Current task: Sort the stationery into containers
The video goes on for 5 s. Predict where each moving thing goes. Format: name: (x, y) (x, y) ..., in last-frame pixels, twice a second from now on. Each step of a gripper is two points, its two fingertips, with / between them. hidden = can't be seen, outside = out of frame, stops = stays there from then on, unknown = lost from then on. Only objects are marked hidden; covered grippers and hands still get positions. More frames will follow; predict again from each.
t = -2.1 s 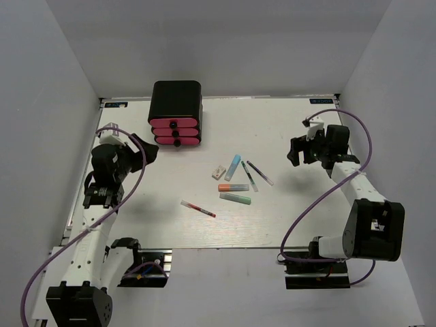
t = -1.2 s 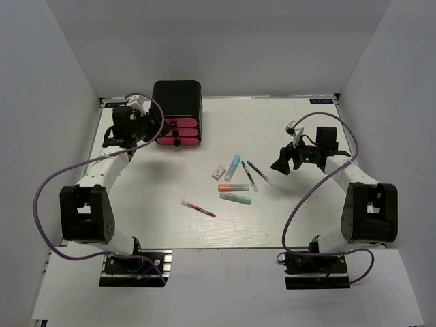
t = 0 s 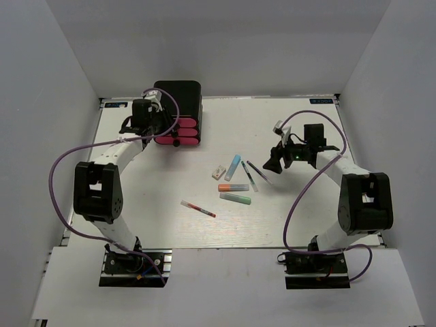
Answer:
white eraser: (219, 172) (219, 172) (219, 172) (219, 172) (213, 165) (197, 144) (180, 123) (175, 125) (173, 131) (172, 133) hidden
robot's left gripper: (171, 127)/(178, 126) (166, 141)/(179, 138) (160, 147)/(176, 144) (153, 167)/(169, 162) (153, 173)/(169, 168) (154, 177)/(170, 171) (155, 175)/(170, 169) (157, 173)/(171, 166) (162, 160)/(175, 154) (164, 148)/(177, 142) (165, 138)/(178, 132)
robot's right gripper: (263, 166)/(270, 155) (255, 167)/(260, 153) (239, 172)/(236, 155) (218, 177)/(212, 164) (219, 175)/(216, 170) (207, 151)/(205, 144) (181, 122)/(181, 115) (171, 126)/(173, 112) (186, 115)/(188, 109) (222, 121)/(225, 115) (232, 127)/(234, 121)

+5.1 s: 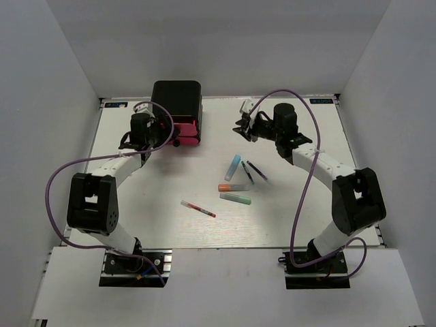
pink top drawer: (174, 126) (174, 122) (174, 122) (174, 122) (174, 121) (174, 119) stops
robot's left gripper: (165, 136)/(178, 130) (167, 131)/(179, 125) (168, 128)/(179, 122) (170, 133)/(181, 128) (170, 133)/(181, 128) (170, 133)/(180, 128) (164, 145)/(176, 139) (166, 140)/(177, 135) (169, 139)/(179, 133) (169, 135)/(178, 129) (171, 133)/(175, 130)
robot's right gripper: (233, 128)/(236, 123) (236, 133)/(239, 127) (238, 135)/(241, 129) stops

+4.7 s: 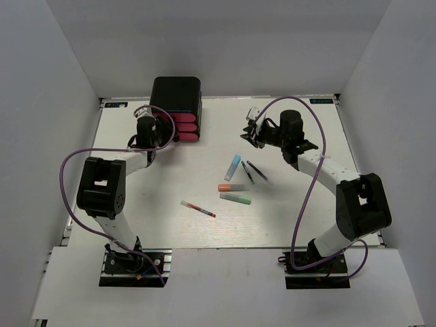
robot's left gripper: (170, 133)/(176, 129) (171, 135)/(173, 133) (167, 137)/(176, 132) (169, 133)/(177, 128) (168, 131)/(176, 128) (169, 131)/(176, 128) (170, 134)/(178, 131) (171, 129)/(177, 127) (171, 130)/(176, 128) (168, 139)/(177, 136) (162, 146)/(174, 143)
robot's right gripper: (241, 135)/(243, 129) (241, 135)/(243, 129) (239, 142)/(243, 133) (239, 143)/(243, 134) (239, 143)/(243, 134) (239, 143)/(243, 134) (239, 143)/(243, 133) (240, 144)/(243, 135) (240, 145)/(244, 134) (236, 160)/(236, 150) (236, 193)/(234, 187)

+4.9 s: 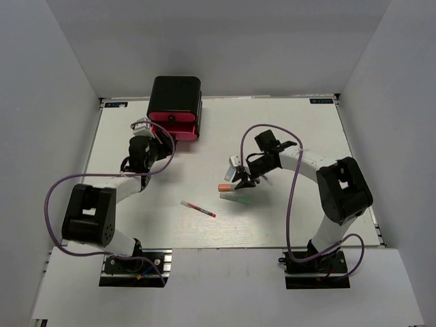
orange highlighter: (233, 187) (233, 187) (233, 187) (232, 188) (211, 149) (188, 130) (177, 124) (174, 126) (174, 128) (178, 126) (178, 126)
robot's left gripper: (164, 145)/(175, 141) (154, 159)/(166, 155) (148, 172)/(161, 166) (146, 178)/(160, 171) (146, 178)/(159, 172) (146, 179)/(159, 172) (146, 179)/(159, 172) (146, 180)/(159, 173) (147, 181)/(160, 173) (147, 180)/(160, 173) (150, 180)/(165, 172)
robot's right gripper: (234, 188)/(232, 182) (236, 187)/(234, 180) (236, 188)/(235, 180) (234, 189)/(233, 184) (215, 154)/(214, 148) (187, 133)/(188, 128) (176, 126)/(177, 120) (175, 129)/(176, 124) (174, 132)/(176, 121) (185, 134)/(185, 134) (228, 182)/(225, 166)

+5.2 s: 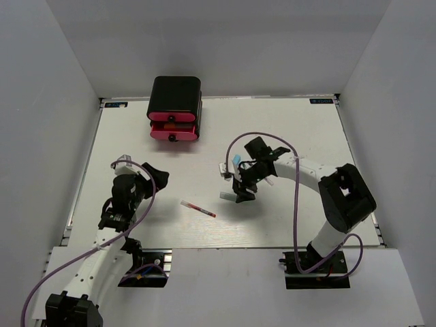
green highlighter: (235, 198) (235, 197) (227, 186) (187, 134) (175, 130) (173, 126) (174, 126) (177, 128) stops
robot's left gripper: (151, 182)/(167, 173) (150, 181)/(166, 173) (151, 182)/(166, 174) (151, 183)/(166, 175) (150, 184)/(166, 175) (151, 184)/(166, 175) (150, 185)/(166, 176) (150, 186)/(166, 177) (150, 186)/(166, 177) (151, 184)/(167, 176) (166, 174)/(181, 171)
robot's right gripper: (236, 202)/(233, 189) (232, 199)/(232, 189) (225, 190)/(225, 190) (181, 135)/(182, 132) (171, 129)/(171, 127) (168, 123)/(168, 120) (169, 125)/(170, 123) (172, 131)/(172, 125) (174, 134)/(175, 128) (206, 140)/(203, 122) (237, 175)/(225, 162)

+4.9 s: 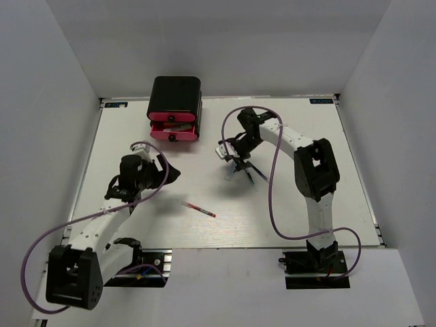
blue highlighter: (232, 168) (232, 168) (232, 171) (207, 152) (177, 117) (176, 120) (176, 122) (177, 127) (176, 130) hidden hidden
robot's left gripper: (164, 176)/(179, 172) (167, 175)/(182, 173) (165, 178)/(180, 175) (162, 181)/(178, 177) (161, 180)/(176, 175) (161, 180)/(176, 175) (161, 181)/(176, 176) (161, 181)/(176, 176) (170, 166)/(170, 166) (173, 140)/(173, 140) (172, 133)/(172, 133)
robot's right gripper: (232, 172)/(222, 156) (240, 178)/(228, 166) (236, 175)/(231, 171) (202, 156)/(200, 150) (169, 120)/(170, 114) (167, 119)/(168, 113) (170, 125)/(170, 120) (170, 129)/(172, 117) (192, 114)/(192, 114) (233, 145)/(233, 145) (239, 142)/(239, 142)

